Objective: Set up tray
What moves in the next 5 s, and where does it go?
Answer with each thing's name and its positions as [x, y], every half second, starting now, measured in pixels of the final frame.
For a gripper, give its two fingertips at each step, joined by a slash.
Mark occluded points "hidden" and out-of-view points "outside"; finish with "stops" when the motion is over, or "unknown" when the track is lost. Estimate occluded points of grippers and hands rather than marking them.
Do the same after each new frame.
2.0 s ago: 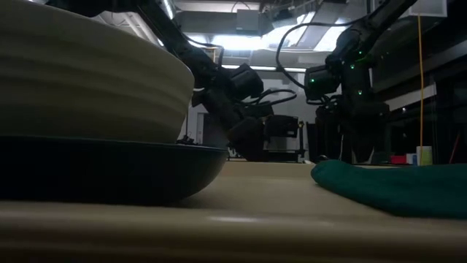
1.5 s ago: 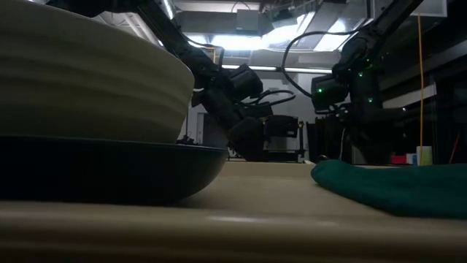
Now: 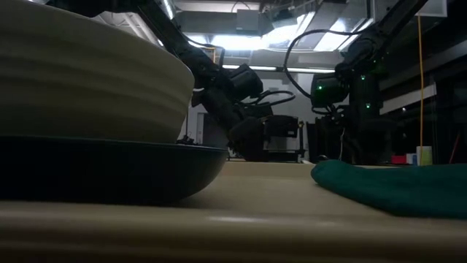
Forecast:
orange-handled knife: hidden hidden hidden [328, 156] [333, 109] [355, 78] [374, 69] [393, 62] [411, 87] [422, 128] [399, 99]
left gripper: [256, 167]/[263, 165] [256, 158]/[261, 156] [255, 149]/[260, 147] [253, 133]/[258, 131] [220, 76]/[224, 75] [174, 38]/[177, 37] [174, 37]/[178, 35] [173, 37]/[177, 35] [170, 39]/[174, 38] [169, 41]/[172, 39] [163, 46]/[167, 44]
right gripper: [367, 173]/[379, 173] [367, 172]/[377, 172] [366, 171]/[375, 171] [347, 161]/[352, 161] [366, 109]/[374, 107] [377, 69]/[395, 66] [387, 59]/[420, 61] [395, 50]/[440, 57] outside outside outside

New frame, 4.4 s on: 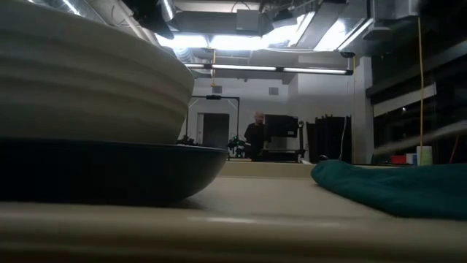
orange-handled knife: [431, 137] [400, 101] [404, 103] [411, 107] [404, 92] [400, 86] [403, 102] [401, 112] [400, 123] [401, 133] [424, 146]
left gripper: [170, 39]/[174, 38] [165, 45]/[168, 43] [161, 48]/[165, 46] [157, 50]/[162, 48] [156, 51]/[161, 49] [156, 53]/[161, 50] [155, 53]/[161, 51] [155, 54]/[160, 52] stops

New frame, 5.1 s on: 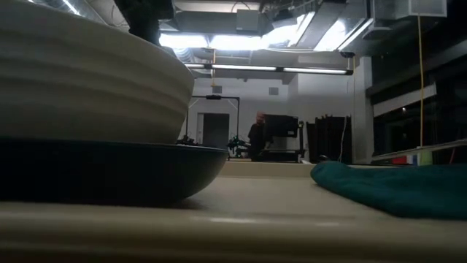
orange-handled knife: [431, 149] [406, 88] [377, 34] [328, 20] [289, 35] [281, 26] [276, 32] [276, 32] [276, 31] [276, 29] [276, 27]
left gripper: [152, 56]/[158, 54] [174, 48]/[180, 46] [200, 40]/[207, 38] [244, 34]/[253, 27] [273, 29]/[286, 14] [279, 27]/[288, 14] [281, 28]/[285, 15] [270, 30]/[271, 16] [269, 28]/[271, 16] [272, 25]/[274, 17] [275, 22]/[278, 17]
right gripper: outside outside [409, 26]/[434, 21] [325, 28]/[347, 30] [291, 43]/[306, 45] [289, 29]/[302, 32] [288, 30]/[301, 31] [288, 29]/[301, 30] [285, 25]/[298, 29] [281, 19]/[295, 27] [278, 13]/[292, 25]

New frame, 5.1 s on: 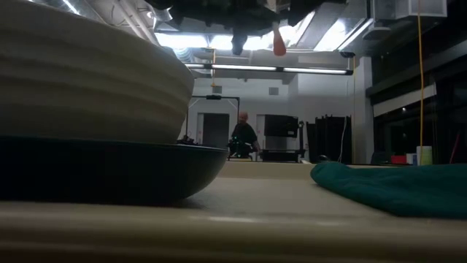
orange-handled knife: [276, 26] [265, 21] [274, 1] hidden hidden hidden hidden hidden [431, 110] [436, 104] [441, 114]
left gripper: [276, 21]/[279, 17] [267, 20]/[270, 16] outside outside outside outside [461, 50]/[466, 41] [461, 85]/[465, 76] [460, 119]/[465, 111] [461, 120]/[466, 111] [462, 131]/[466, 121]

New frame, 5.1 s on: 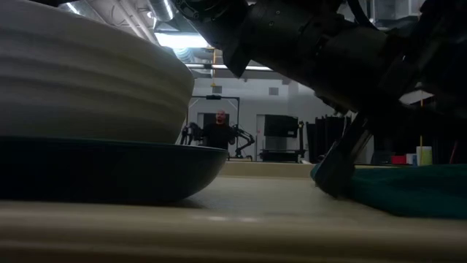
orange-handled knife: [441, 117] [438, 123] [441, 131] [444, 139] [444, 142] [444, 144] [444, 149] [441, 148] [431, 173] stops
left gripper: [463, 134]/[466, 124] [462, 138]/[466, 129] [462, 145]/[466, 136] [462, 151]/[466, 143] [463, 156]/[466, 148] [463, 159]/[466, 150] [463, 161]/[466, 152] [463, 161]/[466, 151] [454, 156]/[466, 132] outside outside

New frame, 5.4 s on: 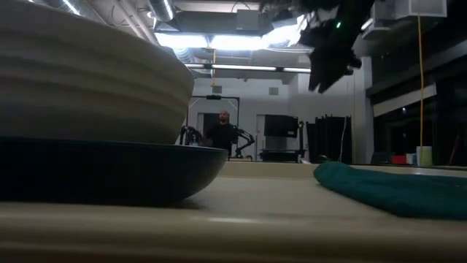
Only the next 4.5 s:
orange-handled spoon: hidden hidden hidden hidden hidden hidden [405, 118] [409, 133] [416, 158] [418, 168]
right gripper: [311, 91]/[320, 93] [314, 151]/[326, 152] [316, 168]/[328, 169] [317, 171]/[328, 171] [317, 169]/[326, 169] [332, 156]/[341, 155] [356, 135]/[366, 134] [378, 142]/[390, 141] [398, 166]/[412, 166] [404, 176]/[419, 176]

